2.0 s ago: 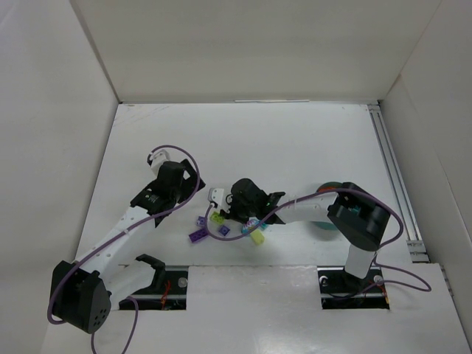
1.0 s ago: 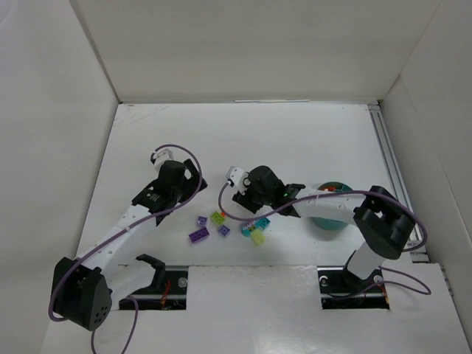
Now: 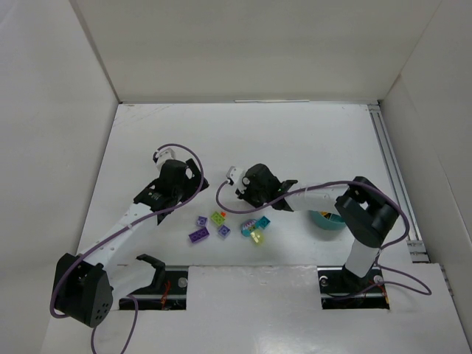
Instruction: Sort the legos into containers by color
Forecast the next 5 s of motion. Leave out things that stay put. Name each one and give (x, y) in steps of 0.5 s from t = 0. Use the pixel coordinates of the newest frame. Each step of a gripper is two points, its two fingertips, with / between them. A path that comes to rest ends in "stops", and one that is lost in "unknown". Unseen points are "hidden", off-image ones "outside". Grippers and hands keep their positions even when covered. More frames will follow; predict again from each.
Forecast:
lime green lego brick: (217, 218) (217, 218) (217, 218) (217, 218) (217, 218) (217, 218) (216, 225) stops
robot's left gripper: (183, 193)/(206, 181) (185, 192)/(207, 181) (193, 193)/(216, 184) (200, 195)/(223, 188) (208, 195)/(232, 190) (222, 209)/(246, 207) (215, 218)/(240, 214) (212, 222)/(234, 217) (219, 219)/(230, 217) (221, 216)/(231, 214) (225, 213)/(228, 213)
robot's right gripper: (246, 200)/(247, 198) (261, 186)/(262, 184) (325, 180)/(326, 179) (328, 190)/(330, 188) (326, 192)/(334, 188) (321, 190)/(346, 178) (323, 189)/(348, 178) stops

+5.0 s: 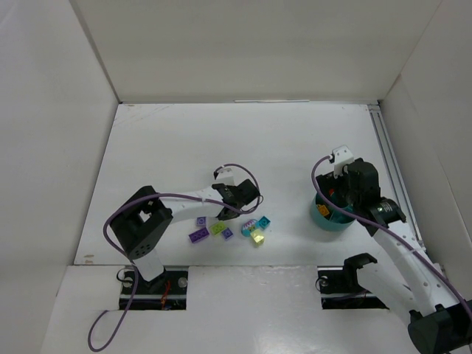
robot's left gripper: (225, 213)/(228, 213) (225, 213)/(228, 213) (261, 171)/(265, 171) (324, 167)/(326, 169) (334, 178)/(336, 180) (336, 181)/(338, 183) (331, 181)/(339, 189) (276, 163)/(298, 177) (191, 198)/(216, 191) (186, 218)/(207, 207) (192, 224)/(205, 218)
robot's right gripper: (325, 188)/(350, 178) (326, 187)/(352, 177) (356, 181)/(389, 181) (370, 182)/(404, 189) (370, 182)/(403, 189) (370, 182)/(403, 189) (369, 183)/(403, 189) (349, 180)/(381, 176) (283, 208)/(298, 187) (269, 208)/(285, 187) (277, 200)/(297, 180)

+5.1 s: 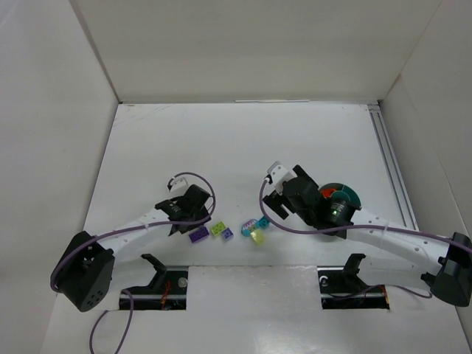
robot's left gripper: (193, 224)/(205, 218) (199, 221)/(206, 218) (227, 182)/(235, 181) (298, 175)/(305, 179) (350, 196)/(354, 203) (356, 200)/(361, 207) (358, 202)/(363, 209) (354, 206)/(359, 212) (352, 200)/(361, 211) (331, 195)/(349, 217) (230, 184)/(256, 186)
robot's right gripper: (277, 200)/(297, 180) (282, 199)/(303, 181) (332, 181)/(361, 177) (364, 184)/(398, 188) (385, 184)/(421, 194) (387, 187)/(424, 196) (388, 188)/(424, 197) (388, 188)/(425, 197) (388, 188)/(424, 197) (385, 188)/(422, 195) (315, 183)/(339, 165)

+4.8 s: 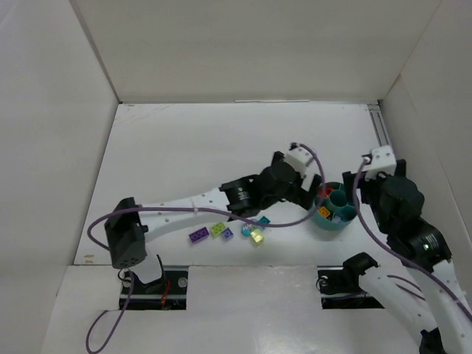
robot's left gripper: (291, 175)/(317, 192) (181, 201)/(203, 188) (174, 205)/(195, 188) (174, 205)/(195, 188) (176, 204)/(197, 188) (179, 202)/(200, 186) (188, 198)/(210, 186) (192, 196)/(215, 186) (193, 197)/(216, 188) stops
robot's right gripper: (350, 177)/(383, 169) (253, 221)/(260, 194) (218, 236)/(223, 211) (222, 240)/(228, 217) (227, 234)/(229, 224) (237, 213)/(241, 204) (329, 199)/(339, 197) (342, 213)/(353, 214) (342, 207)/(353, 208) (343, 207)/(354, 208) (336, 206)/(359, 209)

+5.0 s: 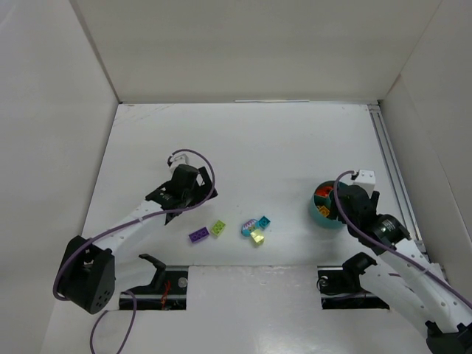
lime green lego brick: (218, 228) (218, 228) (219, 227) (223, 225) hidden hidden (227, 222) stops
long dark purple lego brick: (198, 235) (198, 235) (201, 236) (209, 237) hidden hidden (258, 210) (287, 197) (337, 193) hidden hidden
robot's left gripper: (192, 200)/(215, 190) (183, 228)/(203, 212) (190, 235)/(211, 220) (204, 239)/(226, 231) (217, 241)/(239, 240) (216, 240)/(225, 239) (229, 231)/(237, 232) (289, 189)/(295, 193) (338, 188)/(344, 194) (346, 198)/(352, 204) (344, 200)/(351, 205)
robot's right gripper: (336, 206)/(359, 209) (330, 197)/(358, 195) (328, 194)/(356, 190) (325, 195)/(352, 190) (324, 194)/(352, 190) (325, 196)/(352, 191) (324, 198)/(352, 193) (362, 179)/(396, 182) (384, 184)/(420, 192) stops

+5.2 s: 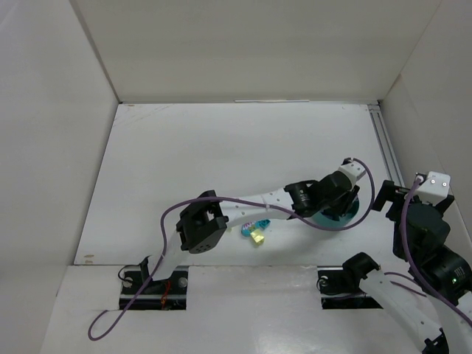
robot's left gripper: (343, 201)/(350, 205) (345, 203)/(352, 208) (347, 205)/(354, 210) (347, 205)/(355, 211) (341, 201)/(354, 211) (330, 187)/(354, 206) (242, 169)/(270, 171) (199, 208)/(223, 200) (203, 210)/(228, 203) stops
robot's right gripper: (386, 186)/(422, 194) (386, 186)/(422, 195) (386, 186)/(423, 195) (387, 187)/(423, 196) (388, 188)/(424, 197) (383, 184)/(420, 190) (324, 174)/(351, 159) (273, 216)/(282, 191) (264, 232)/(270, 209) (258, 227)/(264, 206) (264, 222)/(267, 214)

